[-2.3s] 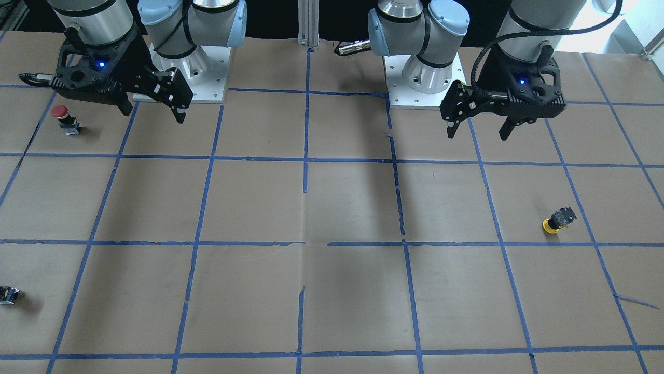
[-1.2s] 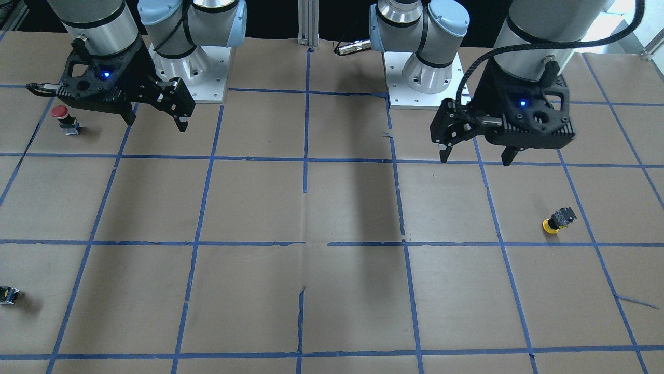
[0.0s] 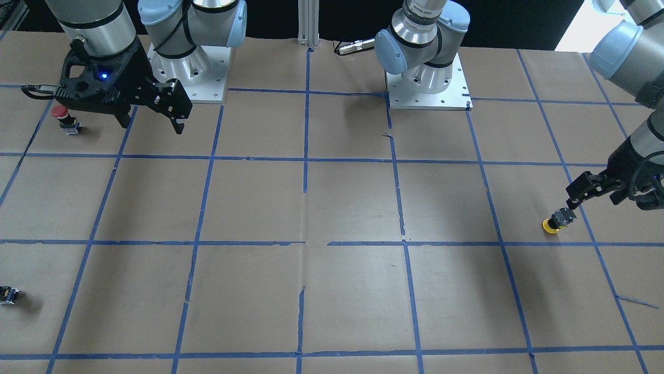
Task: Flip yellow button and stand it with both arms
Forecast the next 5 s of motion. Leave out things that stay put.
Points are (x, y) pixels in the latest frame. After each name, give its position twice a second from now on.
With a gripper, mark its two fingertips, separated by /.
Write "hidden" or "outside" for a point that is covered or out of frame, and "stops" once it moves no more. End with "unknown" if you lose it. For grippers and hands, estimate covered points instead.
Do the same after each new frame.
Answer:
yellow push button: (559, 220) (559, 220) (559, 220) (559, 220) (556, 220) (534, 216) (511, 211) (478, 192) (428, 146) (377, 101) (353, 73)
robot's left gripper: (611, 202)/(570, 207) (590, 206)/(556, 211) (587, 212)/(554, 214) (581, 216)/(552, 221) (576, 216)/(553, 221) (567, 212)/(556, 214) (547, 207)/(536, 208) (488, 192)/(477, 192) (436, 139)/(427, 134) (397, 95)/(393, 84) (371, 70)/(369, 56)
robot's right gripper: (179, 131)/(131, 125) (173, 130)/(124, 125) (172, 132)/(123, 126) (175, 131)/(126, 125) (174, 129)/(125, 123) (172, 130)/(122, 124) (170, 138)/(119, 132) (169, 149)/(125, 137) (184, 155)/(170, 130) (213, 133)/(212, 105) (246, 99)/(250, 73)

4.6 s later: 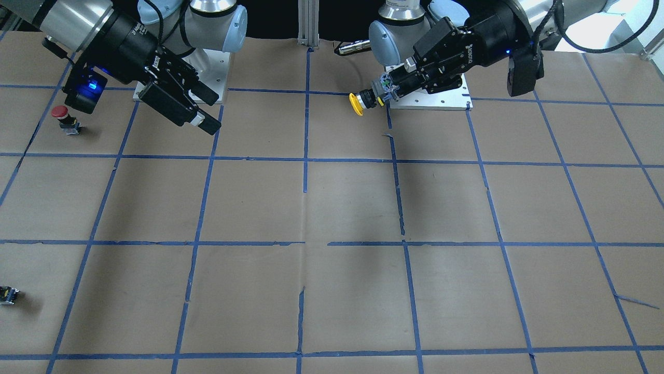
yellow push button: (371, 96) (350, 70) (342, 58) (341, 55) (341, 54) (341, 55) (341, 55) (341, 55) (340, 56) (327, 63) (252, 98)
robot's left gripper: (394, 91)/(389, 79) (369, 68)/(367, 54) (365, 56)/(366, 41) (364, 56)/(366, 40) (364, 59)/(366, 43) (364, 61)/(366, 45) (365, 61)/(366, 46) (364, 60)/(366, 44) (365, 61)/(366, 41) (371, 70)/(375, 28) (375, 78)/(373, 43)
robot's right gripper: (217, 128)/(217, 102) (249, 96)/(254, 69) (281, 81)/(283, 50) (299, 67)/(299, 35) (315, 80)/(311, 46) (326, 80)/(321, 45) (330, 80)/(325, 50) (334, 72)/(331, 55) (334, 68)/(332, 52) (318, 79)/(317, 62) (256, 132)/(256, 119)

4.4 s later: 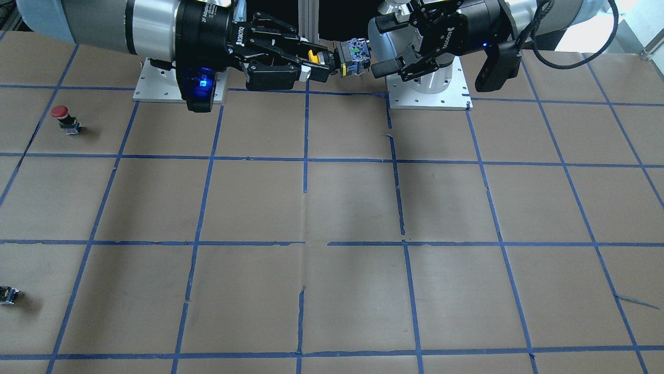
yellow push button: (339, 57) (264, 92) (188, 127) (113, 162) (66, 171) (22, 180) (24, 186) (27, 192) (30, 195) (34, 197) (38, 199)
robot's left gripper: (371, 70)/(375, 28) (373, 74)/(374, 37) (407, 108)/(388, 87) (487, 137)/(447, 133) (491, 154)/(435, 153) (466, 159)/(412, 156) (472, 158)/(419, 155) (479, 150)/(427, 149) (480, 148)/(428, 147) (479, 148)/(427, 147) (482, 143)/(432, 143)
robot's right gripper: (325, 75)/(323, 58) (264, 123)/(266, 110) (201, 163)/(196, 153) (116, 164)/(101, 157) (62, 168)/(42, 164) (30, 178)/(9, 176) (23, 181)/(3, 182) (24, 189)/(6, 191) (39, 193)/(22, 196) (42, 195)/(26, 197) (43, 195)/(27, 198)

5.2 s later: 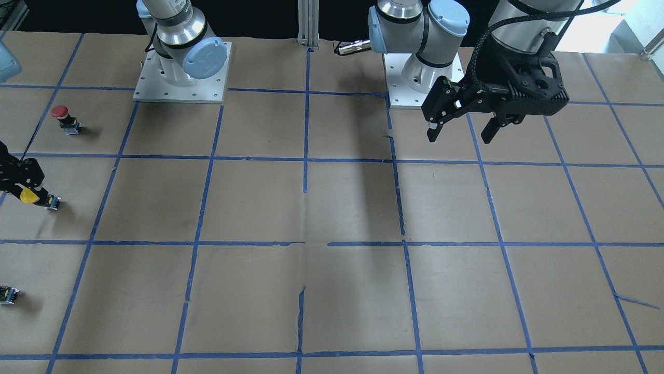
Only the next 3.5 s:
robot's left gripper: (481, 140)/(432, 139) (483, 144)/(434, 142) (505, 140)/(454, 143) (495, 142)/(444, 142) (488, 143)/(439, 143) stops
robot's right gripper: (44, 195)/(28, 198) (47, 194)/(26, 197) (31, 182)/outside (4, 166)/outside (80, 133)/(32, 128) (165, 95)/(114, 94) (189, 95)/(140, 93) (171, 94)/(121, 89)

